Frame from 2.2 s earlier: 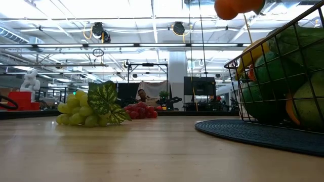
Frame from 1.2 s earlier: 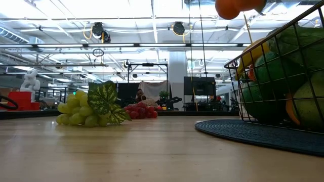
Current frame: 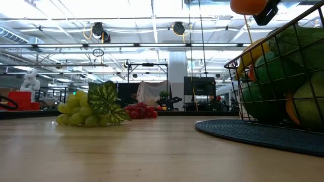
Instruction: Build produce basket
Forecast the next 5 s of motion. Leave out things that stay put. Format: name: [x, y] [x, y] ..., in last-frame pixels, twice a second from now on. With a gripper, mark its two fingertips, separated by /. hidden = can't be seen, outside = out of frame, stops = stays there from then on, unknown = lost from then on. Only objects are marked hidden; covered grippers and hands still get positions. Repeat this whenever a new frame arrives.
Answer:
orange fruit cluster: [250, 1] [286, 1] hidden hidden hidden hidden hidden hidden hidden hidden hidden
green grape bunch: [91, 107] [91, 107] [91, 107] [91, 107] [91, 107] [91, 107] [91, 107] [91, 107] [90, 107] [88, 108] [83, 106]
robot's left gripper: outside outside outside outside outside [163, 34]/[169, 25] [138, 69]/[139, 68] [115, 86]/[116, 87] [110, 82]/[107, 88] [123, 94]/[118, 100] [98, 106]/[85, 105]
robot's right gripper: outside outside outside outside/[320, 35] outside outside outside outside stops

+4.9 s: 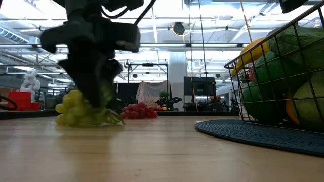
green grape bunch: [87, 108] [65, 101] [73, 94] [105, 65] [149, 21] [157, 29] [158, 28] [172, 18] [172, 18] [171, 18] [175, 28]
robot's left gripper: [110, 107]/[99, 107] [69, 87]/[62, 86] [64, 84]/[63, 84] [117, 32]/[116, 32] outside outside outside outside outside outside outside

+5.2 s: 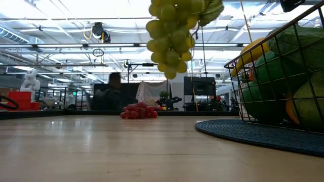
green grape bunch: [176, 31] [193, 23] [201, 24] [197, 24] [200, 23] [226, 9] hidden hidden hidden hidden hidden

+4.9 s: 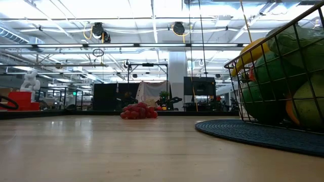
red grape bunch: [139, 111] [139, 111] [139, 111] [139, 111] [139, 111] [139, 111] [139, 111] [139, 111] [140, 111] [143, 110] [161, 89]
robot's left gripper: outside outside outside [147, 57]/[149, 59] [121, 94]/[120, 98] [123, 102]/[121, 107] [120, 106]/[118, 109] [120, 107]/[120, 108] [122, 107]/[122, 107] [135, 99]/[135, 99] [157, 74]/[157, 74]
robot's right gripper: outside outside outside outside outside outside outside outside outside outside [238, 6]/[236, 8]

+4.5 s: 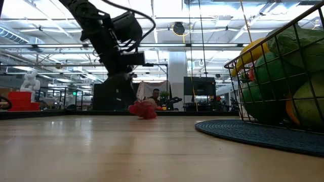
red grape bunch: [143, 110] [161, 89] [178, 68] [185, 61] [181, 58] [180, 60] [184, 61] [191, 57] [206, 36] [214, 23] [219, 13]
robot's left gripper: [135, 99]/[135, 99] [157, 74]/[157, 74] [174, 44]/[174, 44] [179, 34]/[179, 34] [182, 27]/[182, 27] [186, 20]/[186, 20] [185, 12]/[189, 3] outside outside outside outside
robot's right gripper: outside [238, 6]/[236, 8] [205, 12]/[204, 16] [181, 28]/[182, 37] [180, 31]/[180, 35] [180, 34]/[180, 34] [184, 33]/[184, 33] [190, 22]/[190, 23] [206, 0]/[206, 1] outside outside

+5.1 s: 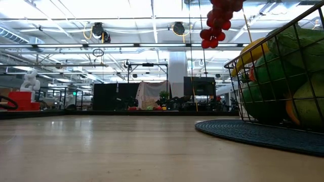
red grape bunch: [220, 11] [216, 10] [212, 8] [214, 10] [222, 5] [230, 4] hidden hidden hidden [310, 10] [313, 15]

